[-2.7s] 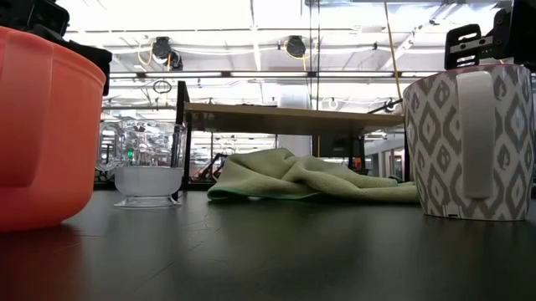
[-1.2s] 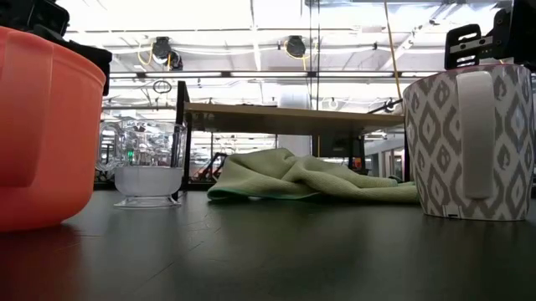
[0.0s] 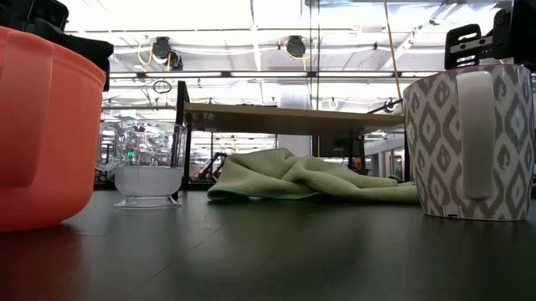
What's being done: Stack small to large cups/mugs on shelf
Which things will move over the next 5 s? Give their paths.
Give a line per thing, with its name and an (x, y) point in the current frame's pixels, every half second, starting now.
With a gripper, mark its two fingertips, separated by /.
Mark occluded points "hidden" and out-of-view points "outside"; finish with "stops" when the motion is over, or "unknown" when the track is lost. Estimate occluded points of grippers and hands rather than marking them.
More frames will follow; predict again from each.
left gripper: (110, 48)/(113, 49) (115, 48)/(118, 49) (142, 32)/(146, 33) (140, 54)/(145, 54) (140, 75)/(145, 73) (158, 80)/(164, 79) (181, 80)/(186, 79) (177, 93)/(182, 92) (177, 95)/(182, 94) (176, 111)/(183, 112) (170, 118)/(180, 124)

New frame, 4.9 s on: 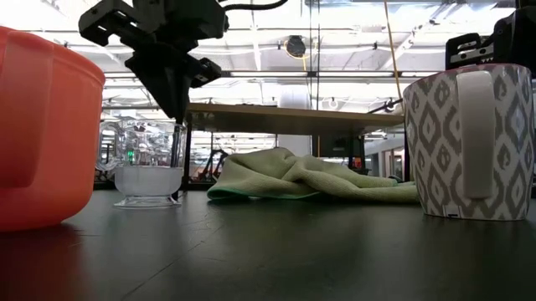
clear glass mug: (146, 163) (146, 163) (145, 163) (143, 163) (147, 149) (154, 125) (162, 102) (142, 64) (123, 90) (179, 47) (220, 16)
left gripper: (171, 118)/(180, 124) (166, 117)/(180, 124) (163, 121)/(178, 127) (166, 134)/(175, 136) (170, 127)/(177, 127) (174, 106)/(181, 107) (179, 86)/(185, 87) (151, 49)/(157, 48) (126, 74)/(131, 73) (169, 39)/(173, 40) (200, 14)/(204, 17)

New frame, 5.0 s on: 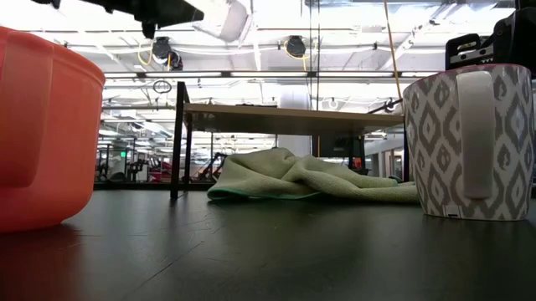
clear glass mug: (220, 16) (226, 3) (227, 30) (225, 48) (217, 64) (216, 74) (218, 84) stops
left gripper: (200, 14)/(204, 17) outside (219, 32)/(222, 30) (220, 40)/(224, 39) (215, 56)/(220, 56) (216, 66)/(221, 67) (218, 78)/(224, 79) (218, 79)/(224, 80) (219, 80)/(224, 81) (215, 75)/(223, 78) (211, 38)/(215, 39)

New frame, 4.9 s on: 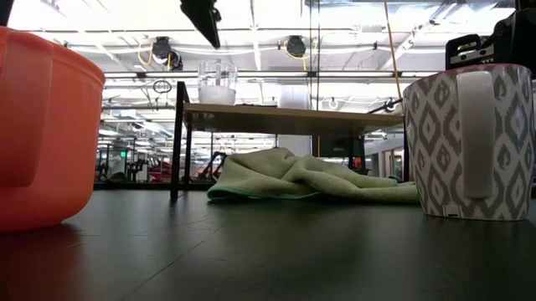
left gripper: (214, 47)/(219, 48) (198, 3)/(202, 2) outside outside outside outside (107, 37)/(117, 37) (74, 48)/(88, 50) (39, 59)/(58, 63) (34, 55)/(53, 59) (32, 55)/(51, 58)

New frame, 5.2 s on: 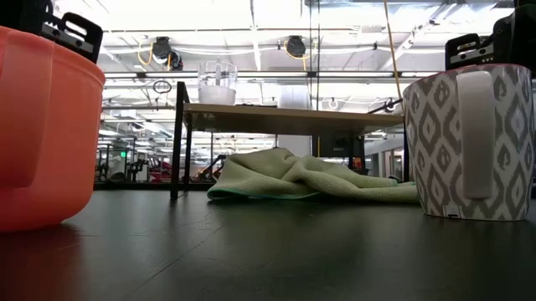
left gripper: (33, 54)/(52, 58) (32, 28)/(46, 33) outside outside outside (49, 24)/(60, 20) (49, 33)/(60, 28) (50, 34)/(61, 29) (51, 34)/(62, 29) (65, 37)/(75, 32) (82, 41)/(92, 36)

